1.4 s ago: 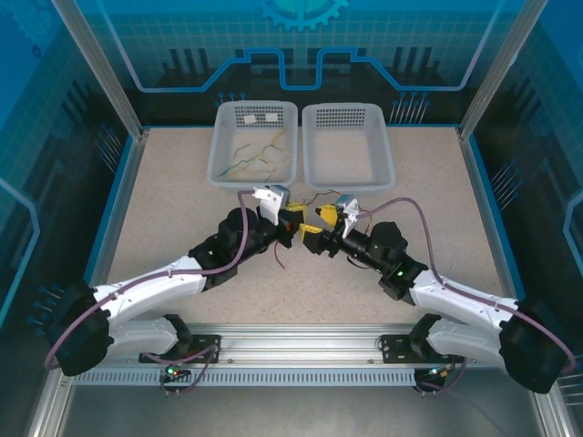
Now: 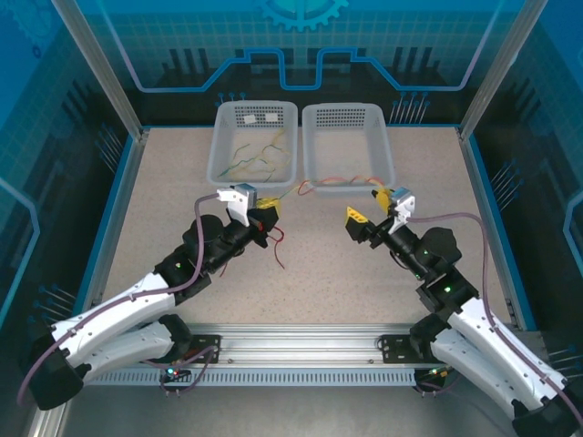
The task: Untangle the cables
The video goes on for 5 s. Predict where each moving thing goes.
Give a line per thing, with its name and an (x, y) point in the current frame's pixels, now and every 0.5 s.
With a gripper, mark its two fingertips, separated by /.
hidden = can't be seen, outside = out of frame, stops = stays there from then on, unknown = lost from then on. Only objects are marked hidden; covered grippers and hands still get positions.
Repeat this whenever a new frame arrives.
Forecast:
yellow-green cable: (326, 188) (321, 194) (316, 201) (312, 206) stops
red cable: (341, 187) (332, 193) (324, 200) (317, 206) stops
robot's right gripper: (349, 207)/(373, 192) (353, 217)/(368, 206) (314, 267)/(326, 241) (309, 254)/(320, 228) (346, 213)/(361, 207) (339, 231)/(352, 225) (333, 233)/(336, 231) (326, 233)/(338, 227) (329, 231)/(338, 226) (334, 232)/(347, 226) (321, 243)/(334, 238)

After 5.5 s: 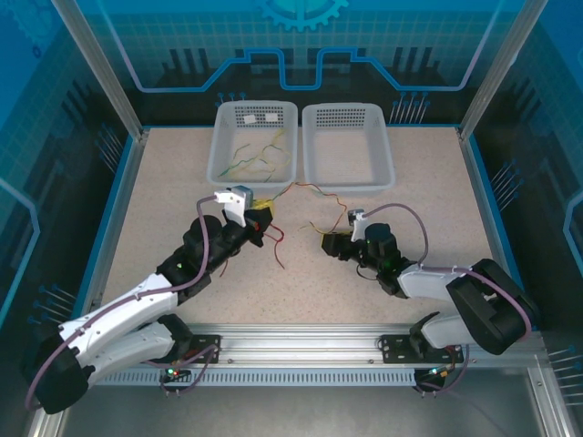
yellow-green cable: (312, 206) (300, 200) (289, 195) (285, 196) (291, 201) (290, 198) (296, 193) (302, 198) (304, 200) (305, 193) (311, 188)
red cable: (317, 203) (306, 198) (296, 193) (293, 195) (301, 200) (298, 196) (305, 189) (311, 195) (312, 198) (309, 193) (311, 186)
robot's left gripper: (271, 203)/(271, 203) (271, 202)/(272, 203) (250, 197)/(251, 197) (248, 198)/(248, 198) (256, 201)/(256, 201) (256, 201)/(256, 201) (254, 200)/(254, 200) (248, 200)/(249, 201) (251, 198)/(269, 203) (248, 198)/(267, 208) (299, 216)/(310, 233)
robot's right gripper: (322, 236)/(332, 234) (327, 229)/(329, 229) (339, 222)/(339, 222) (333, 231)/(347, 225) (302, 242)/(316, 229) (303, 226)/(303, 225) (308, 218)/(309, 218) (331, 221)/(331, 221) (322, 227)/(322, 227) (326, 212)/(326, 212) (325, 206)/(325, 206)

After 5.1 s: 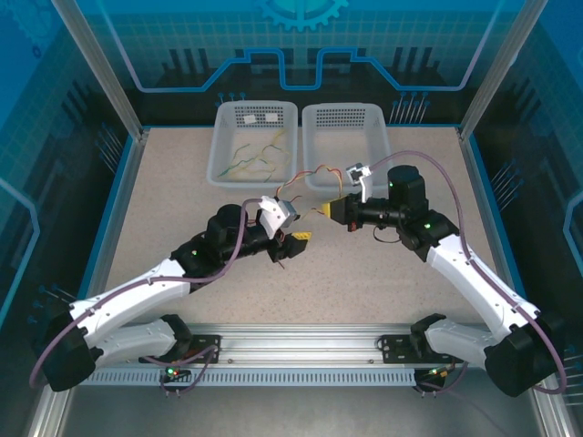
yellow-green cable: (312, 188) (304, 191) (303, 189) (302, 191) (299, 192) (297, 193) (297, 190) (295, 190) (294, 190) (294, 191) (292, 184)
red cable: (312, 185) (304, 188) (303, 187) (302, 187) (299, 189) (297, 190) (295, 188) (295, 187) (295, 186) (296, 185) (300, 175)
robot's left gripper: (299, 217)/(310, 234) (305, 226)/(305, 226) (304, 226)/(305, 227) (290, 212)/(305, 239) (298, 221)/(301, 225) (294, 214)/(301, 225) (297, 219)/(298, 219) (297, 219)/(297, 219) (298, 221)/(299, 221) (300, 223)/(300, 223) (289, 213)/(289, 214)
robot's right gripper: (324, 206)/(324, 206) (318, 211)/(318, 211) (318, 210)/(318, 210) (317, 211)/(318, 211) (314, 215)/(314, 214) (313, 216)/(314, 216) (311, 220)/(317, 211) (320, 232)/(329, 216) (313, 230)/(324, 209) (322, 202)/(322, 202) (349, 183)/(349, 183)

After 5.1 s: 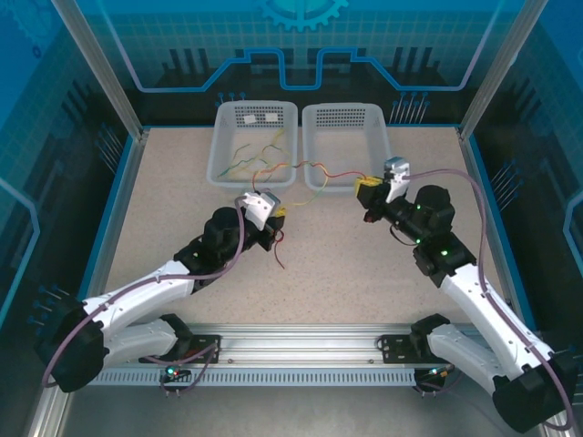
yellow-green cable: (291, 182) (312, 189) (207, 170) (102, 151) (196, 127) (209, 116) (238, 118) (236, 134) (246, 146) (253, 148) (254, 147)
red cable: (301, 173) (364, 189) (401, 181) (437, 173) (394, 177) (408, 188) (398, 180) (402, 185) (394, 185) (377, 171) (365, 151)
robot's left gripper: (283, 211)/(284, 211) (245, 201)/(245, 201) (202, 195)/(203, 195) (163, 199)/(164, 198) (199, 182)/(199, 182) (223, 168)/(223, 168) (246, 168)/(246, 168) (255, 176)/(255, 176) (249, 172)/(260, 173) (248, 142)/(264, 144) (239, 138)/(259, 140)
robot's right gripper: (358, 180)/(358, 180) (391, 173)/(391, 173) (421, 171)/(421, 171) (458, 179)/(459, 179) (438, 172)/(438, 172) (436, 173)/(436, 173) (439, 174)/(439, 174) (438, 178)/(438, 178) (433, 176)/(433, 176) (405, 154)/(405, 154) (396, 128)/(396, 128)

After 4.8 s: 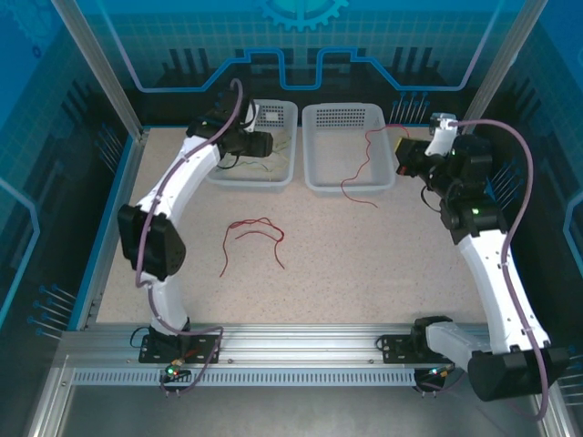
red cable: (370, 159) (358, 137) (349, 127) (344, 138) (341, 146) stops
robot's left gripper: (247, 145)/(266, 147) (237, 154)/(259, 156) (231, 203)/(252, 207) (237, 216)/(256, 219) (235, 215)/(256, 218) (210, 221)/(233, 214) (230, 235)/(250, 232) (238, 229)/(246, 228) (246, 224)/(246, 224) (238, 219)/(244, 219) (228, 224)/(242, 222)
robot's right gripper: (400, 140)/(401, 140) (391, 111)/(391, 111) (369, 110)/(369, 110) (351, 113)/(356, 114) (357, 114)/(372, 116) (316, 196)/(333, 183) (314, 218)/(331, 206) (313, 212)/(330, 199) (303, 222)/(318, 209) (274, 261)/(285, 248) (278, 262)/(285, 254)

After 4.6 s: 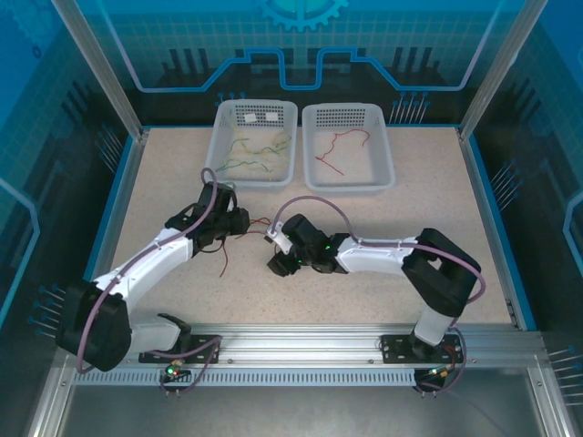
red cable: (252, 239) (247, 241) (241, 243) (249, 245) (259, 248) (266, 251) (272, 253) (276, 251) (280, 239) (301, 227) (313, 208)
red cable: (258, 229) (255, 231) (252, 233) (262, 233) (272, 235) (278, 238) (282, 239) (283, 237) (277, 224) (273, 205) (273, 199)
robot's left gripper: (236, 220)/(244, 219) (226, 225)/(241, 223) (227, 220)/(244, 219) (246, 225)/(267, 230) (261, 223)/(280, 234) (269, 230)/(285, 244) (272, 233)/(283, 243) (278, 237)/(278, 237) (266, 222)/(266, 222) (235, 198)/(235, 198) (221, 198)/(221, 198)
robot's right gripper: (272, 262)/(283, 249) (279, 259)/(282, 256) (274, 250)/(274, 250) (285, 235)/(285, 235) (297, 237)/(297, 236) (303, 233)/(303, 233) (306, 235)/(307, 235) (310, 230)/(310, 230) (326, 215)/(326, 215) (352, 210)/(352, 210) (369, 204)/(369, 204)

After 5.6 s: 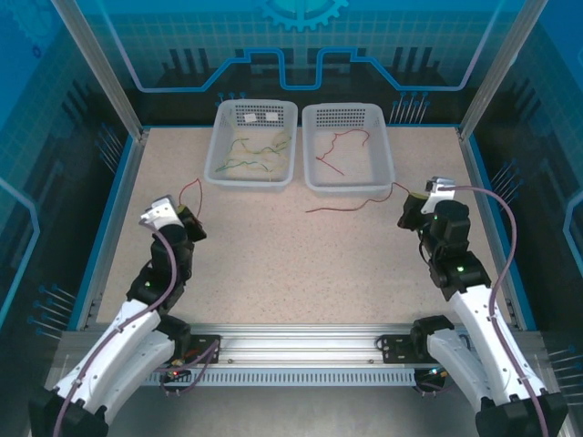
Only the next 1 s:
red cable: (364, 201) (385, 219) (401, 233)
red cable: (189, 200) (250, 213) (299, 223)
robot's left gripper: (181, 208)/(182, 208) (216, 205)/(216, 205) (276, 219)/(276, 219)
robot's right gripper: (412, 195)/(412, 195) (404, 179)/(404, 179) (320, 223)/(332, 199)

